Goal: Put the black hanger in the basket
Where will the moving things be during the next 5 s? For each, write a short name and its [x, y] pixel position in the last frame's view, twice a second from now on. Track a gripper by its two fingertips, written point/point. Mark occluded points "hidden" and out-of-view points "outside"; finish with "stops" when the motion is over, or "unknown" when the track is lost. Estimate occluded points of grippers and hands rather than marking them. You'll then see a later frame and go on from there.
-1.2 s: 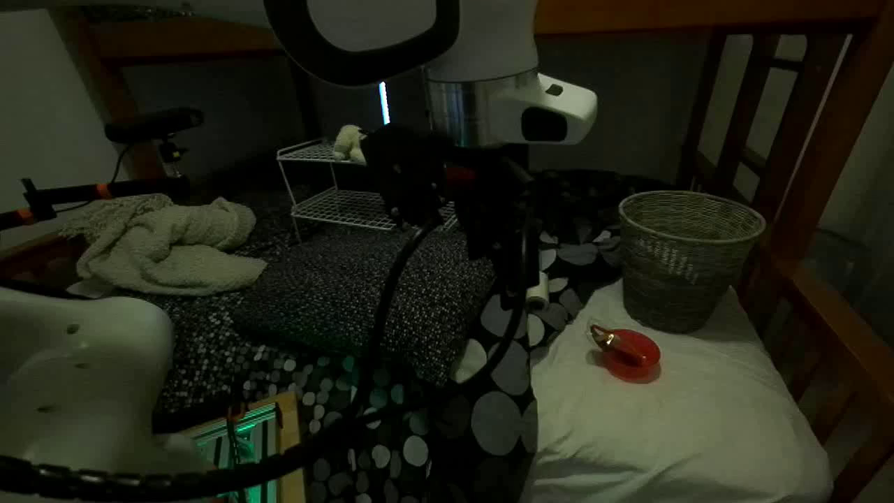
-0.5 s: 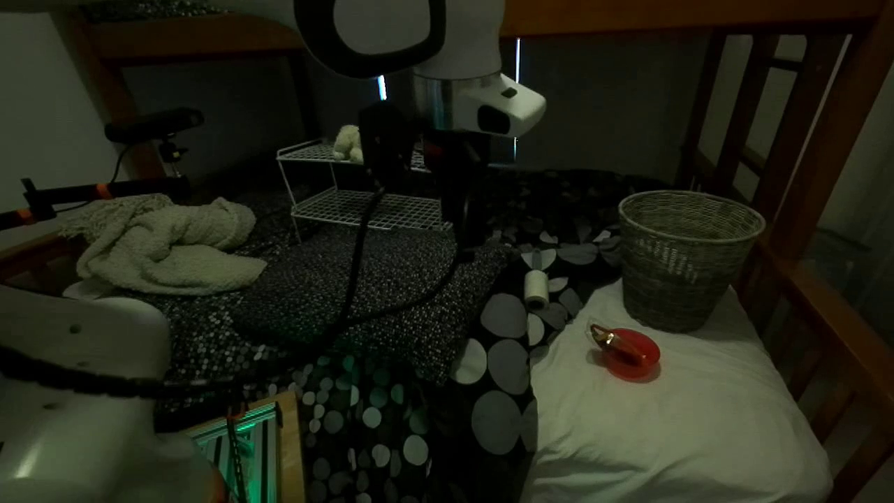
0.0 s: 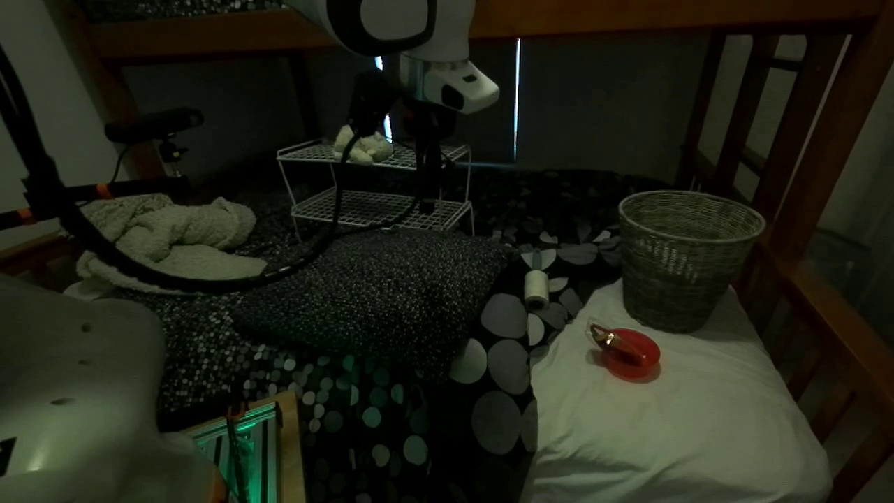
gripper: [428, 213]/[425, 183] [415, 184]/[416, 151] [434, 164]/[440, 134] [432, 171]/[442, 143] [428, 180]/[439, 157] [434, 182]/[442, 166] [439, 177]/[440, 174] [432, 178]/[440, 161] [432, 184]/[443, 161] [440, 178]/[444, 170] [451, 167]/[453, 163]

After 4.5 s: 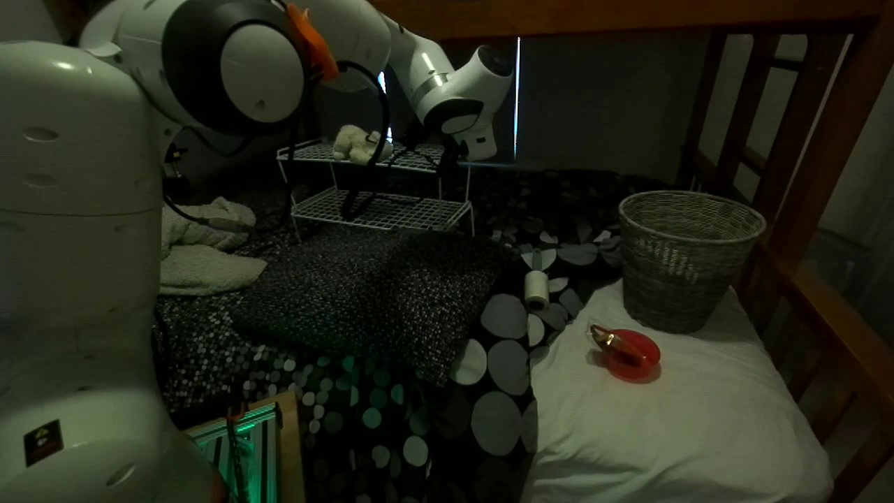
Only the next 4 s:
black hanger: [416, 154] [424, 146] [464, 142] [507, 139] [552, 167] [591, 188] [665, 212] [687, 220] [684, 232]
gripper: [441, 177]/[445, 170] [452, 164]/[454, 161] [495, 129]/[497, 125] [552, 126]/[554, 121] [601, 181]/[603, 176] [614, 177]/[617, 172] [698, 218]/[702, 213] [689, 187]/[692, 183] [717, 173]/[722, 167]

